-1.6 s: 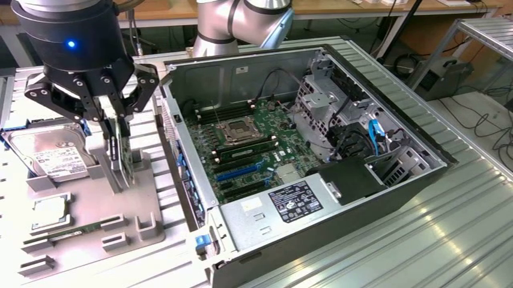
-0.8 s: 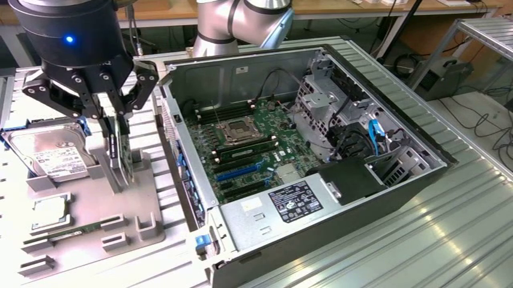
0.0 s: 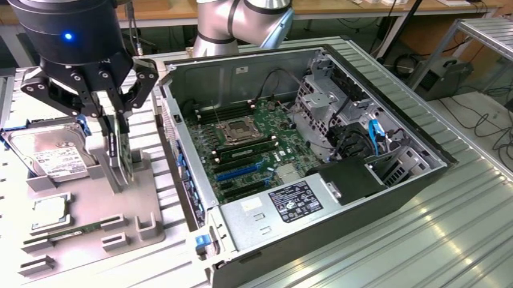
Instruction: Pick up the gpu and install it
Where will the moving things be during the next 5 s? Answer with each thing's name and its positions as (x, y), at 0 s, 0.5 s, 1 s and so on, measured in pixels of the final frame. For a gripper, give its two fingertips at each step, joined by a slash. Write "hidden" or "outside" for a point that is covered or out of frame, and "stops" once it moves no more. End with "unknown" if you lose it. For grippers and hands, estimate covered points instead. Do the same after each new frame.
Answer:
graphics card: (117, 142) (117, 141) (117, 139) (116, 138) (116, 137) (115, 137) (115, 136) (114, 135) stops
black two-finger gripper: (107, 135)/(126, 132) (106, 134)/(126, 131) (106, 133)/(125, 130) (105, 132)/(125, 130) (105, 131)/(125, 129) (104, 130)/(125, 128) (104, 129)/(124, 127) stops

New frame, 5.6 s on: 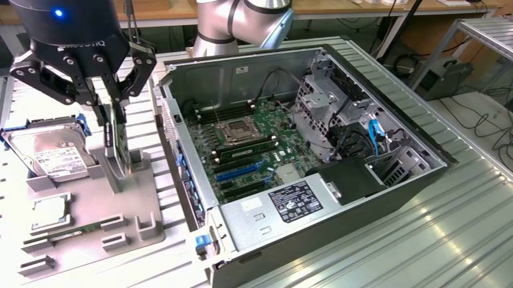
graphics card: (113, 130) (113, 129) (113, 128) (112, 127) (112, 126) (112, 125) (111, 124) (111, 123) stops
black two-finger gripper: (102, 125)/(123, 122) (101, 124)/(123, 121) (101, 123)/(122, 120) (100, 122)/(122, 119) (100, 121)/(122, 118) (99, 120)/(121, 117) (99, 119)/(121, 116) (99, 118)/(121, 116) stops

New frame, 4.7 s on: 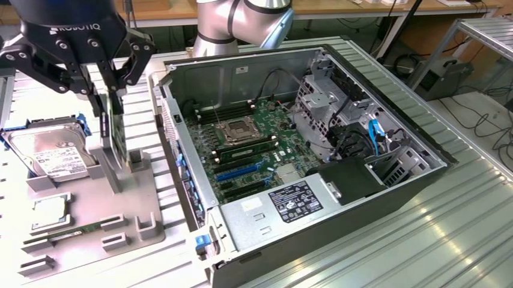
graphics card: (110, 120) (109, 119) (109, 118) (108, 117) (108, 115) (107, 114) (107, 113) (107, 112) stops
black two-finger gripper: (98, 115)/(120, 113) (97, 114)/(120, 112) (97, 113)/(119, 110) (96, 111)/(119, 109) (96, 110)/(118, 108) (95, 109)/(118, 107) (95, 108)/(118, 106) (94, 106)/(117, 104) (93, 105)/(117, 103) stops

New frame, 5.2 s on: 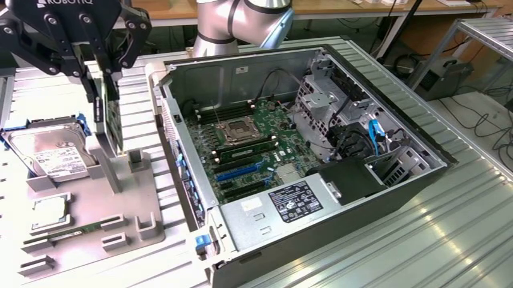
graphics card: (105, 108) (104, 107) (104, 106) (104, 105) (104, 104) (104, 103) (105, 103) (109, 103) (112, 102) stops
black two-finger gripper: (92, 102)/(115, 99) (92, 101)/(115, 98) (91, 100)/(114, 97) (91, 98)/(114, 96) (90, 97)/(114, 95) (91, 97)/(114, 94) (93, 97)/(116, 94) (96, 97)/(119, 94) (99, 97)/(122, 94) stops

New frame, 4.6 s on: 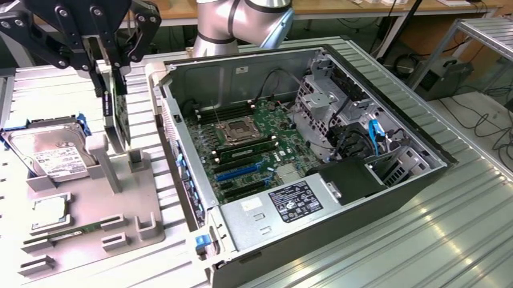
graphics card: (114, 102) (116, 102) (118, 102) (120, 101) (124, 101) (128, 100) (131, 100) (134, 99) (138, 99) (142, 99) (146, 98)
black two-finger gripper: (100, 96)/(123, 94) (102, 96)/(125, 94) (104, 96)/(127, 93) (107, 95)/(130, 93) (111, 95)/(134, 92) (115, 95)/(137, 92) (118, 94)/(140, 91) (121, 94)/(143, 91) (124, 93)/(146, 90) (128, 93)/(149, 90) (131, 92)/(153, 89)

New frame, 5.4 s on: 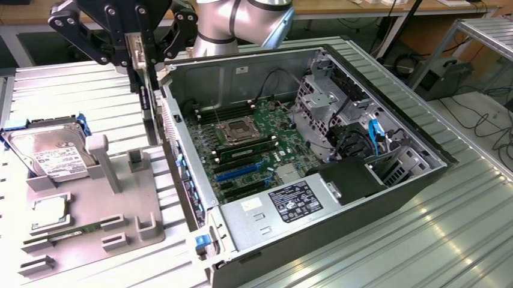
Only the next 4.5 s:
graphics card: (149, 98) (153, 97) (156, 97) (160, 96) (163, 96) (167, 95) (182, 94) (212, 92) (216, 96) (218, 98)
black two-finger gripper: (135, 92)/(155, 89) (139, 92)/(159, 88) (143, 91)/(163, 88) (146, 91)/(166, 87) (150, 90)/(170, 87) (154, 90)/(174, 86) (169, 89)/(189, 86) (201, 87)/(219, 84) (205, 91)/(222, 88) (207, 94)/(224, 90)

